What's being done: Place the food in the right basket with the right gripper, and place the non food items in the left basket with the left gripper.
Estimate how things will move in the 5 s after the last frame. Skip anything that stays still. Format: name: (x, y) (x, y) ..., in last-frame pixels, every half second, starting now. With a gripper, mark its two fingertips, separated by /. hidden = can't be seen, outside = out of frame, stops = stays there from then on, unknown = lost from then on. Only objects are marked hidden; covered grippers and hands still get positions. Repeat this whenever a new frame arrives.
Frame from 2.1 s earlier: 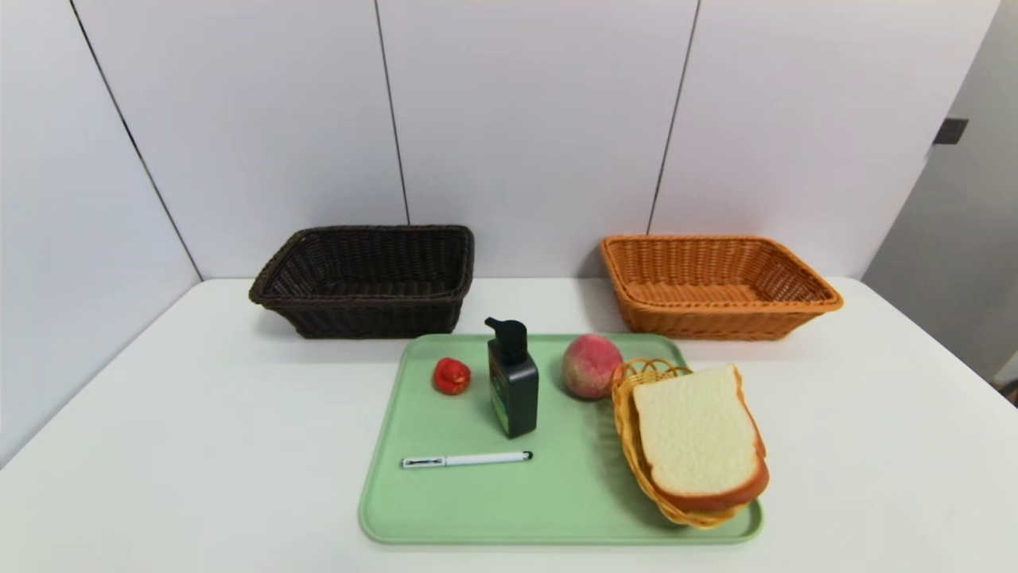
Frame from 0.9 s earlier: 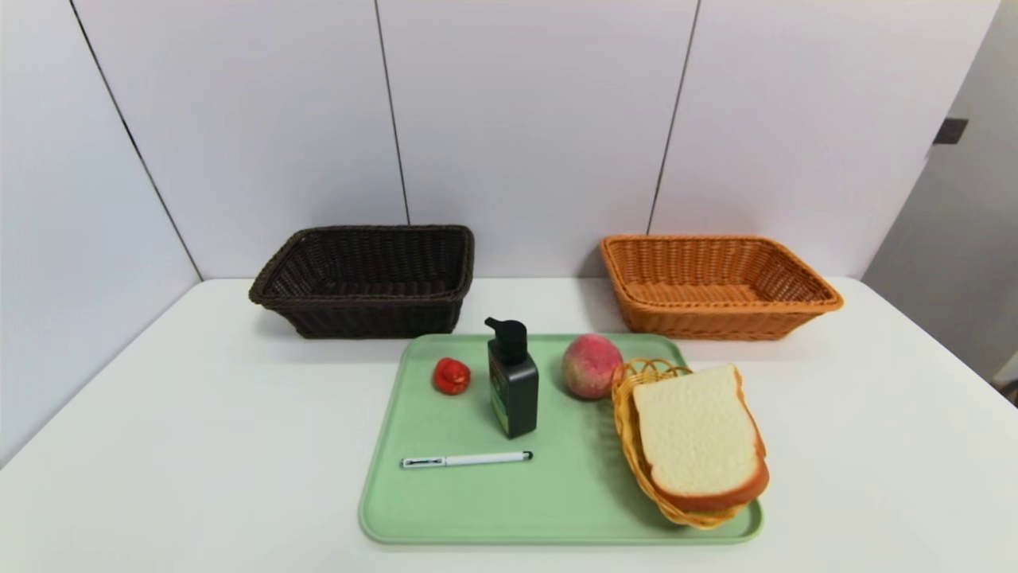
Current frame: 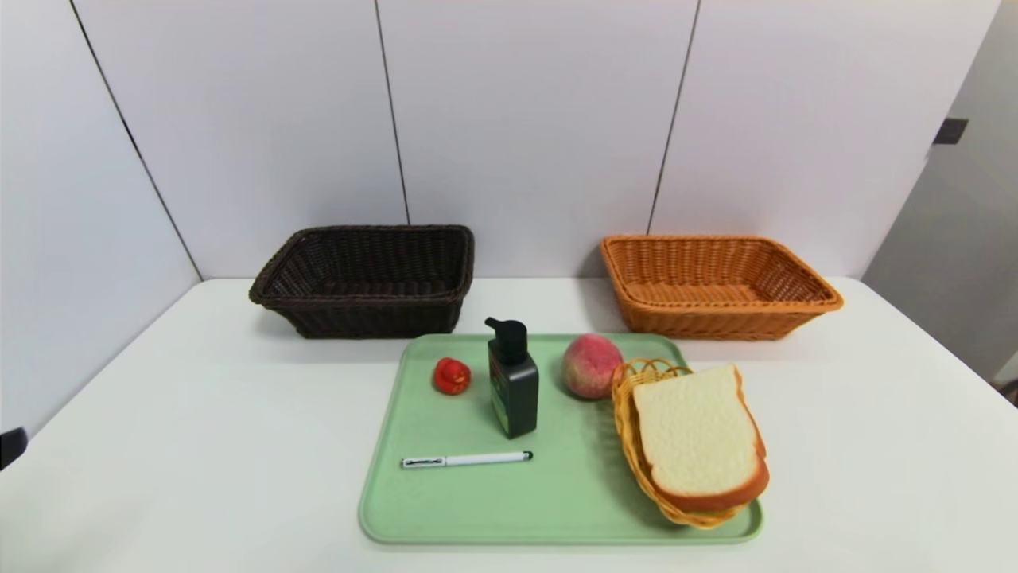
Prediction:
robot's left gripper: outside/(4, 438) (7, 357)/(125, 353) (135, 331)/(226, 331) (266, 331)/(351, 330) (345, 352)/(430, 352) (374, 349)/(454, 352) (399, 351)/(474, 355) (399, 354)/(472, 359) (407, 360)/(479, 366) (414, 366)/(486, 374) (414, 373)/(485, 381)
robot's right gripper: outside outside (905, 325)/(985, 300) (818, 326)/(887, 294) (789, 332)/(856, 302) (792, 341)/(859, 311) (797, 345)/(864, 314) (801, 353)/(868, 321) (806, 357)/(873, 324) (809, 361)/(875, 327) (810, 365)/(877, 331)

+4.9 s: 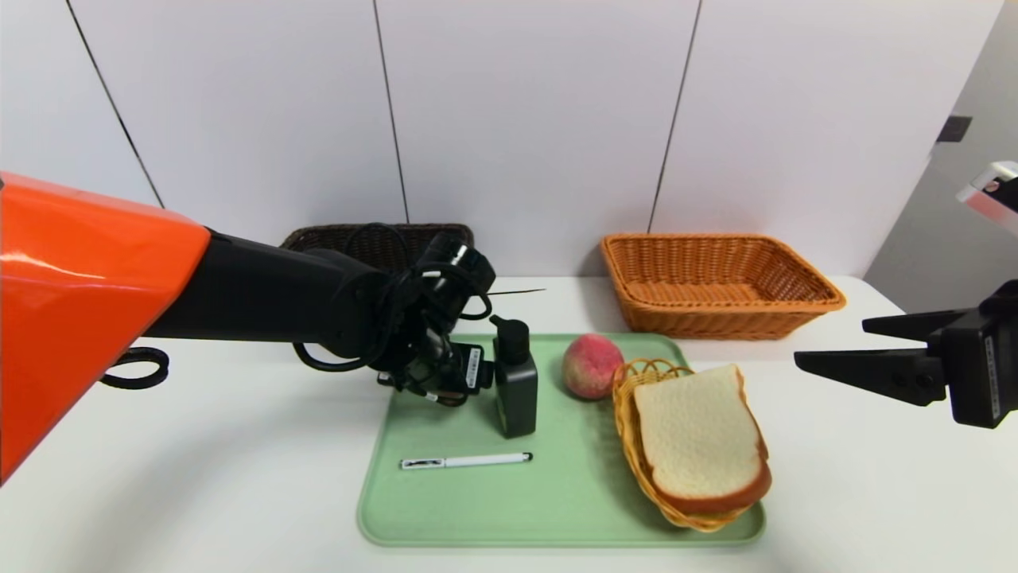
small red toy: hidden hidden hidden hidden hidden hidden (315, 246) (325, 276) (329, 288) stops
robot's left gripper: (414, 373)/(485, 380) (420, 378)/(478, 384) (434, 381)/(463, 384) (429, 370)/(457, 373) (379, 303)/(410, 305) (305, 222)/(337, 224) (299, 235)/(325, 236) (310, 273)/(333, 273) (301, 272)/(347, 272) (277, 218)/(342, 215) (271, 188)/(354, 182)

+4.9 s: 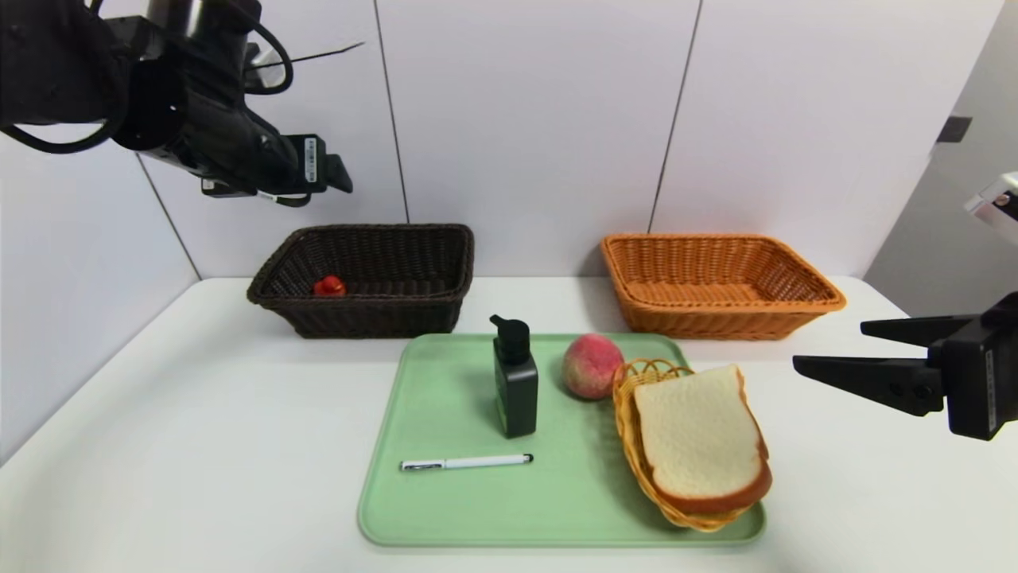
robot's left gripper: (267, 190)/(346, 186) (289, 205)/(381, 198) (323, 319)/(418, 334) (369, 389)/(454, 435) (415, 398)/(474, 468) (443, 412)/(481, 488) (459, 416)/(497, 485) (472, 412)/(505, 482) (469, 423)/(498, 497) (472, 438)/(490, 483) (476, 457)/(477, 459)
robot's right gripper: (809, 369)/(875, 333) (810, 371)/(877, 336) (811, 375)/(877, 339) (809, 383)/(875, 347) (810, 387)/(876, 351) (810, 395)/(876, 358) (810, 395)/(876, 358) (811, 395)/(878, 359) (813, 398)/(879, 361) (819, 397)/(885, 360) (823, 396)/(890, 359)

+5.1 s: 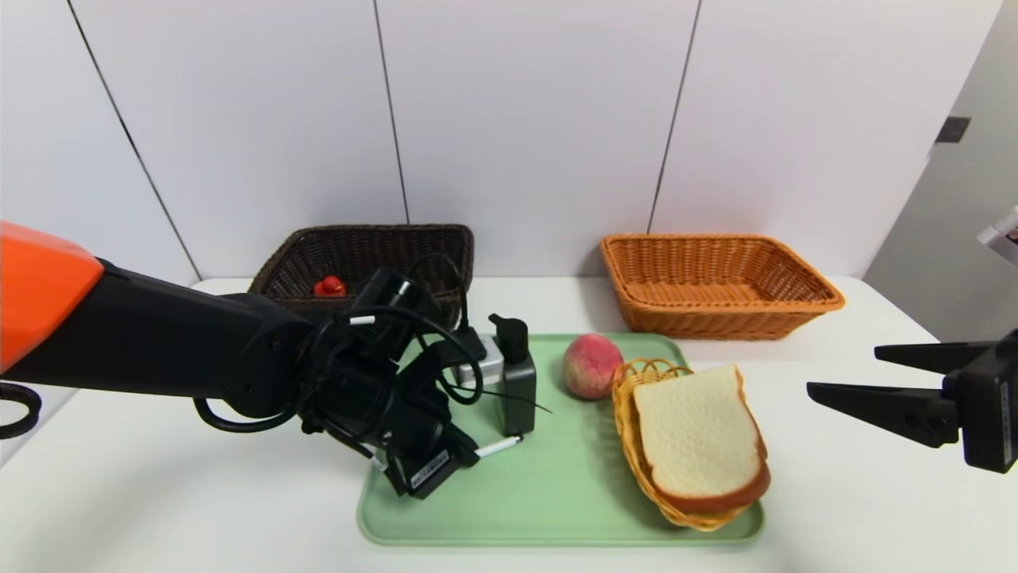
white pen: (461, 457) (455, 440) (419, 396) (368, 281) (342, 200) (346, 218) (362, 268) (369, 294) stops
robot's left gripper: (475, 456)/(476, 458) (465, 437)/(466, 439) (436, 415)/(437, 417) (363, 264)/(365, 265) (351, 185)/(353, 186) (355, 209)/(356, 210) (367, 241)/(368, 242) (359, 234)/(379, 255) (333, 199)/(377, 215) (311, 230)/(373, 237) (315, 318)/(386, 338)
robot's right gripper: (824, 396)/(890, 359) (824, 397)/(890, 360) (824, 397)/(890, 360) (824, 400)/(890, 363) (823, 403)/(890, 366) (822, 416)/(889, 378) (821, 422)/(888, 383) (822, 423)/(888, 384) (830, 428)/(897, 388) stops

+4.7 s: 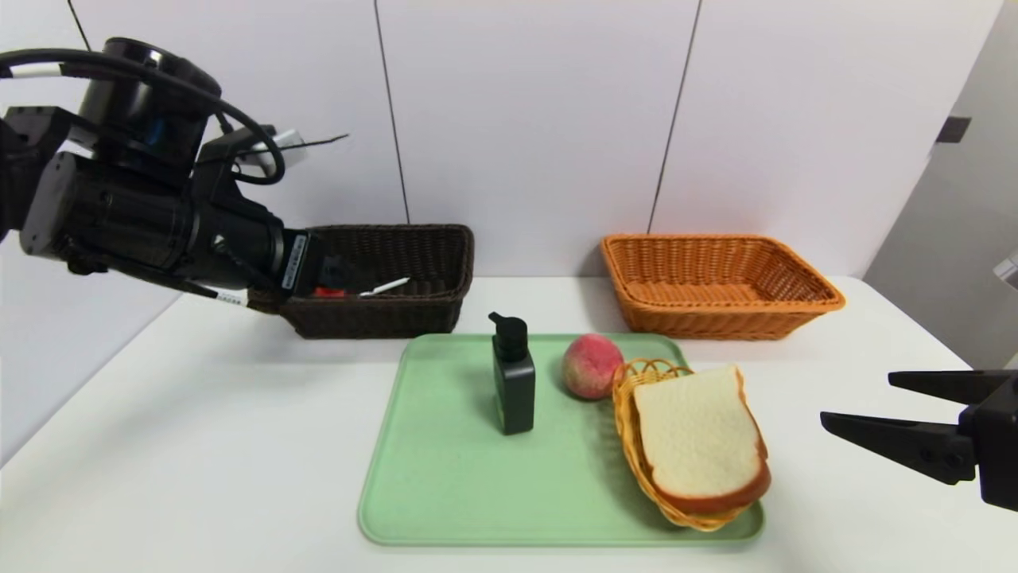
robot's left gripper: (301, 266)/(370, 276) (355, 336)/(422, 368) (443, 355)/(487, 417) (477, 371)/(500, 442) (477, 357)/(500, 419) (478, 345)/(503, 401) (475, 339)/(500, 396) (490, 348)/(514, 409) (505, 347)/(530, 410) (519, 345)/(546, 406) (527, 349)/(546, 389)

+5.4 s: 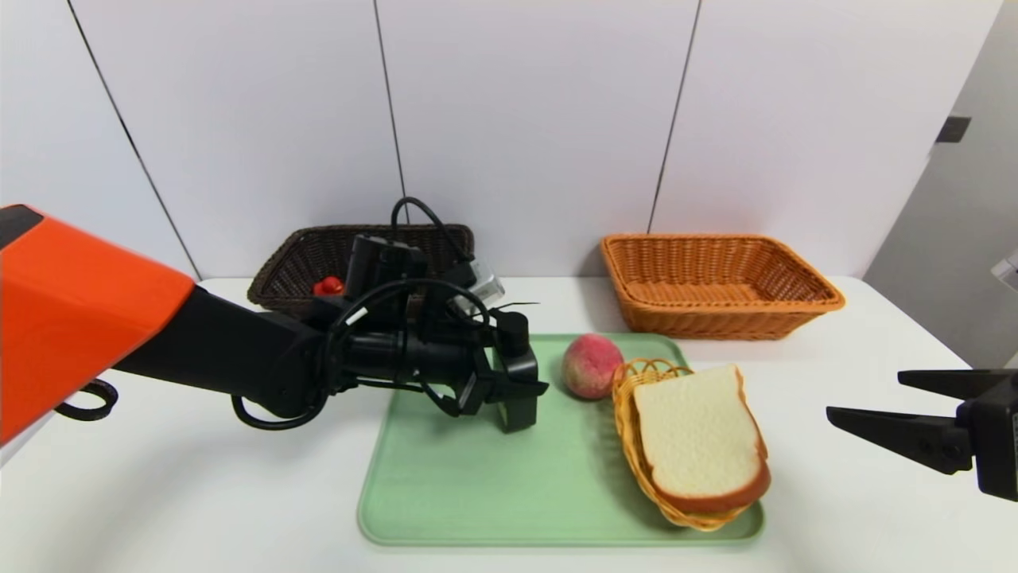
black pump bottle: (514, 374) (475, 305) (437, 236) (410, 231) (412, 243) (423, 258) (426, 268) stops
robot's left gripper: (527, 346)/(546, 385) (510, 281)/(537, 315) (451, 203)/(486, 224) (399, 209)/(431, 223) (407, 220)/(437, 233) (419, 235)/(447, 246) (417, 240)/(453, 255) (395, 229)/(438, 245) (357, 229)/(404, 245) (339, 208)/(393, 228) (372, 252)/(430, 278)
robot's right gripper: (844, 421)/(915, 385) (845, 425)/(915, 388) (851, 427)/(922, 389) (855, 430)/(926, 391) (856, 433)/(927, 394) (855, 436)/(925, 397) (855, 436)/(926, 397) (859, 438)/(930, 399) (865, 442)/(934, 401) (874, 442)/(944, 400) (875, 441)/(946, 404)

